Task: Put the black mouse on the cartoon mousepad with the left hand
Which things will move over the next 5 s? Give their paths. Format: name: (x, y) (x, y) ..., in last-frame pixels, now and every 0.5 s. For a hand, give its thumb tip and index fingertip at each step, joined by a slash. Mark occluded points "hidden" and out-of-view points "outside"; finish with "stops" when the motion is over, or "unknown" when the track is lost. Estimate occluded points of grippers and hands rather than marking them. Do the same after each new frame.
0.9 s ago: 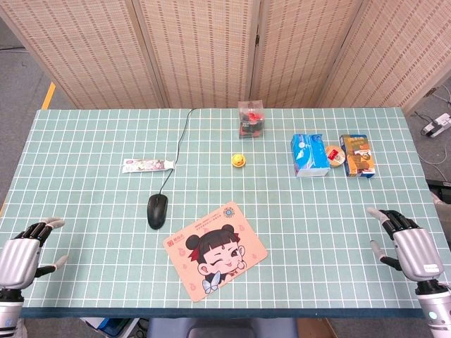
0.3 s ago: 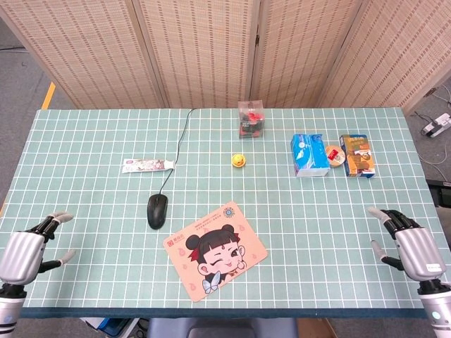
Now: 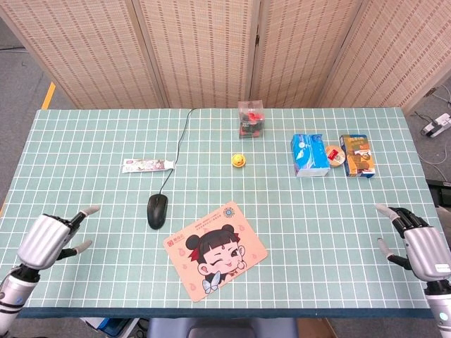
left robot hand: (92, 242)/(99, 207) (116, 228)/(138, 204) (147, 224)/(170, 212) (159, 224)/(185, 217) (156, 220)/(181, 206) (157, 221)/(179, 207) (158, 223)/(177, 208) (158, 225)/(177, 210) (156, 225)/(175, 214) (155, 224)/(171, 214) (157, 230)/(173, 219)
right robot hand: (379, 239)/(376, 206) (383, 236)/(381, 203) (389, 232)/(388, 199) (393, 231)/(393, 199) (394, 230)/(393, 199) (394, 230)/(394, 199) (396, 230)/(397, 197) stops

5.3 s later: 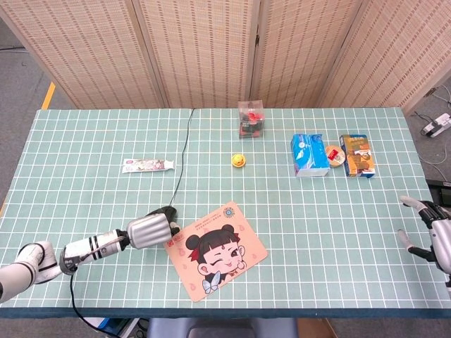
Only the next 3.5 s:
black wired mouse: (163, 222) (176, 239) (196, 246) (213, 249) stops
left robot hand: (161, 236)/(177, 225) (176, 254)/(193, 246) (195, 263)/(213, 254) (211, 265)/(230, 257) (212, 263)/(235, 252) (204, 255)/(222, 238) (187, 245)/(205, 223) (148, 227)/(166, 197)
right robot hand: (400, 230)/(400, 198) (407, 235)/(407, 201) (414, 237)/(415, 202) (422, 236)/(424, 201) (422, 236)/(424, 201) (417, 237)/(419, 202) (414, 237)/(415, 203) (407, 238)/(406, 205)

